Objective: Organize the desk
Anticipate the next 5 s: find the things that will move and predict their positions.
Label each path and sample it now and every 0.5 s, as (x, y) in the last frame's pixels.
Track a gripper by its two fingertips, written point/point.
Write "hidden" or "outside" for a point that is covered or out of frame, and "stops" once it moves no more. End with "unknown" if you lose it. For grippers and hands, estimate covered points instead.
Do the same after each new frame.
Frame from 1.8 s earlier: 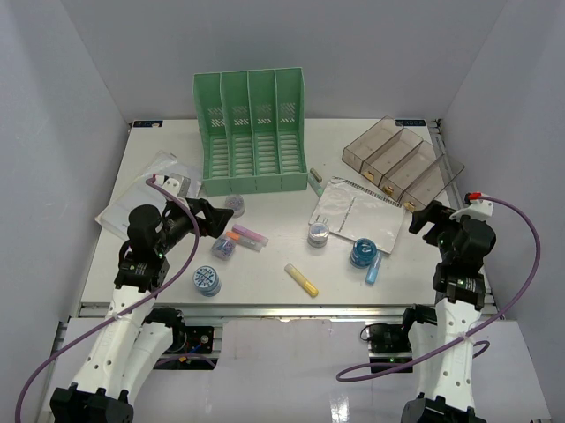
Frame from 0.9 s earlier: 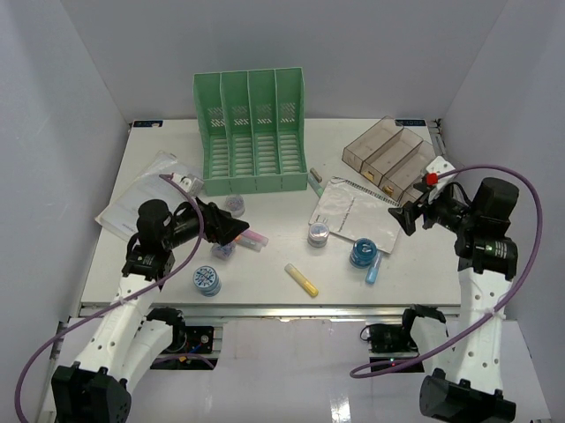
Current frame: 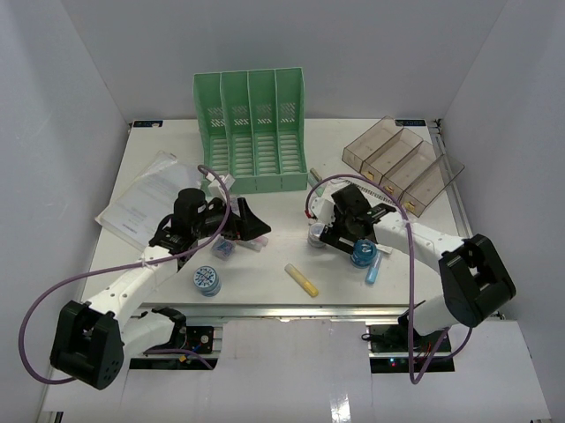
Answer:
robot's left gripper: (253, 226)/(270, 228) (249, 223)/(267, 226) (249, 228)/(266, 228) (265, 227)/(281, 217) (295, 214)/(310, 198) (309, 211)/(323, 195) (315, 210)/(324, 198) (322, 205)/(323, 204) (326, 206)/(326, 205) (326, 203)/(327, 202) (327, 193)/(328, 192)
robot's right gripper: (343, 244)/(353, 218) (344, 243)/(352, 224) (345, 237)/(348, 231) (346, 225)/(347, 223) (346, 221)/(347, 220) (347, 224)/(348, 223) (346, 225)/(347, 223) (345, 228)/(346, 225) (337, 239)/(349, 216) (331, 229)/(345, 207) (338, 212)/(341, 208)

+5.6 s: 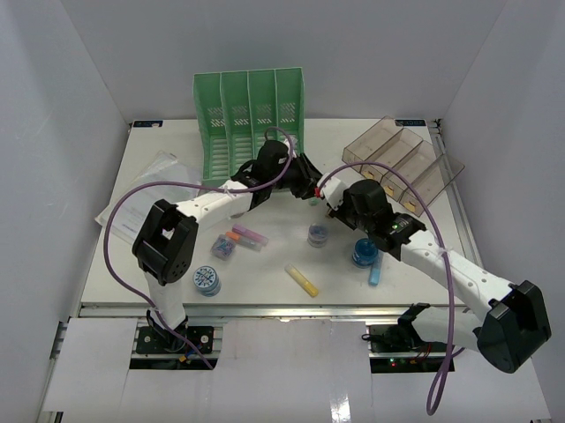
white spiral notebook: (356, 206) (358, 203) (359, 198) (357, 194) (340, 176) (302, 136) (284, 121) (285, 118) (289, 120) (288, 126) (286, 130)
robot's left gripper: (329, 190)/(334, 185) (332, 189)/(343, 177) (335, 189)/(341, 183) (338, 186)/(338, 186) (317, 167)/(317, 167) (276, 129)/(276, 129) (272, 121)/(272, 121) (275, 115)/(275, 115) (279, 116)/(279, 116) (272, 117)/(293, 118) (235, 118)/(267, 120)
robot's right gripper: (342, 207)/(343, 206) (346, 203)/(347, 202) (345, 202)/(346, 201) (340, 207)/(347, 196) (341, 199)/(361, 170) (356, 213)/(377, 187) (356, 221)/(376, 196) stops

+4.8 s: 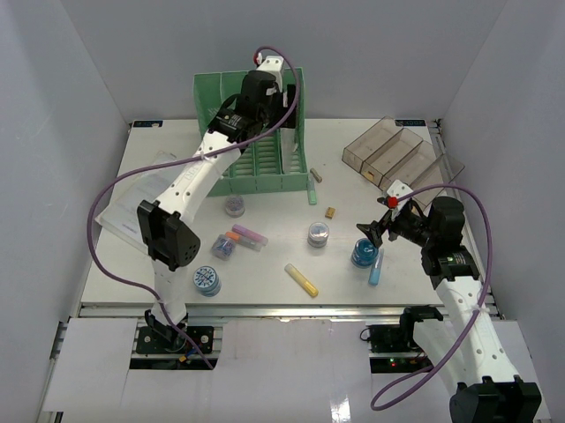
translucent document pouch: (149, 202) (149, 202) (149, 202) (149, 202) (149, 202) (149, 202) (149, 201) (146, 198) (153, 185) (181, 184) (187, 206)
robot's left gripper: (266, 111)/(294, 113) (163, 155)/(192, 147) (170, 187)/(194, 183) (179, 188)/(199, 189) (182, 196)/(200, 198) (185, 195)/(195, 196) (191, 195)/(192, 195) (178, 186)/(178, 186) (172, 158)/(172, 158) (175, 134)/(176, 134) (184, 136)/(185, 136)
robot's right gripper: (357, 223)/(377, 199) (355, 226)/(374, 201) (354, 227)/(372, 201) (354, 228)/(371, 202) (354, 228)/(371, 202) (354, 228)/(371, 202) (354, 228)/(371, 202) (353, 228)/(370, 202) (351, 232)/(366, 206) (349, 234)/(364, 208) (314, 216)/(324, 193)

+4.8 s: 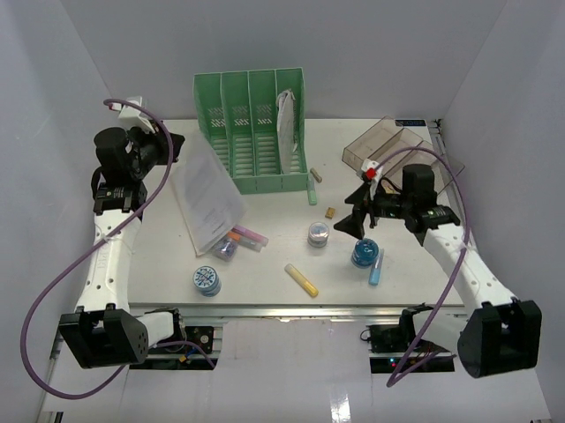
translucent document pouch: (206, 192) (150, 234) (150, 234) (150, 234) (150, 234) (151, 232) (153, 228) (158, 222) (169, 211) stops
robot's left gripper: (182, 136)/(183, 136) (183, 156)/(191, 155) (157, 205)/(175, 187) (126, 251)/(134, 226) (125, 260)/(133, 237) (119, 264)/(128, 240) (126, 257)/(130, 248) (135, 245)/(135, 245) (143, 227)/(143, 227) (148, 224)/(148, 224) (150, 222)/(150, 222)
robot's right gripper: (333, 225)/(343, 201) (280, 199)/(291, 180) (286, 228)/(289, 208) (292, 233)/(293, 212) (309, 222)/(313, 205) (309, 224)/(313, 207) (311, 224)/(314, 208) (312, 223)/(314, 206) (240, 224)/(243, 197) (189, 255)/(186, 226) (181, 252)/(181, 223)

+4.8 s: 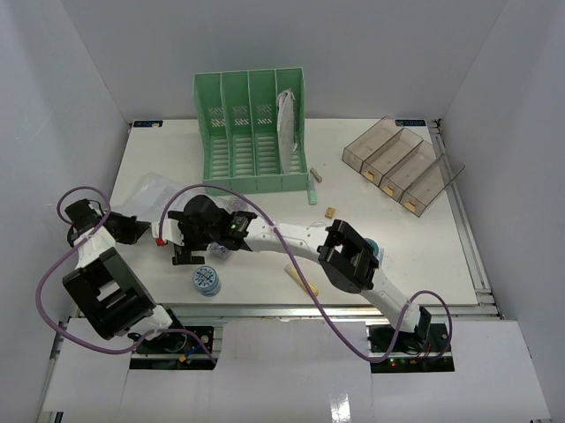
translucent document pouch: (169, 211) (169, 209) (169, 207) (166, 209) (161, 211) (119, 166) (181, 89) (224, 99) (245, 102) (262, 105) (247, 87)
robot's left gripper: (149, 223)/(149, 223) (150, 222)/(150, 222) (149, 240)/(153, 213) (142, 229)/(144, 213) (136, 210)/(136, 210) (107, 156)/(107, 156) (170, 81)/(170, 81) (215, 87)/(215, 87) (222, 89)/(222, 89) (254, 93)/(254, 93) (240, 82)/(240, 82)
robot's right gripper: (181, 258)/(179, 228) (185, 239)/(185, 233) (184, 231)/(184, 230) (181, 221)/(181, 220) (179, 240)/(183, 211) (257, 200)/(258, 169) (322, 224)/(327, 196) (332, 223)/(340, 197) stops

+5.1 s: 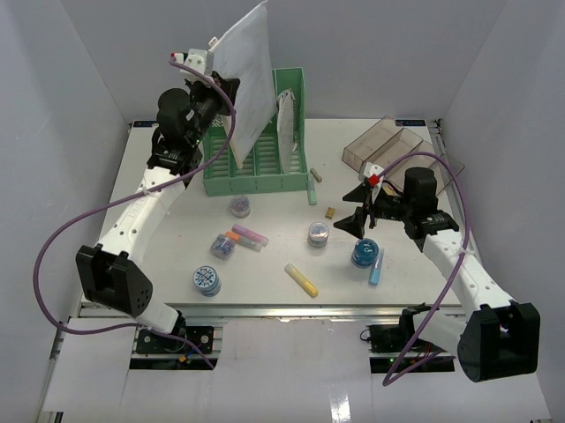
translucent document pouch: (245, 85) (242, 88) (258, 105) (262, 103) (260, 107) (257, 116) stops
robot's left gripper: (236, 78)/(236, 78) (236, 81)/(236, 81) (256, 97)/(256, 97) (261, 96)/(261, 96) (260, 105)/(264, 105) (248, 111)/(274, 116) (218, 151)/(247, 162) (217, 187)/(244, 200) stops
robot's right gripper: (333, 223)/(342, 198) (333, 223)/(343, 198) (334, 222)/(343, 198) (334, 222)/(343, 198) (336, 221)/(345, 196) (342, 220)/(354, 198) (354, 227)/(371, 209) (347, 251)/(361, 230) (355, 264)/(367, 241) (359, 266)/(373, 242) (359, 261)/(369, 243)

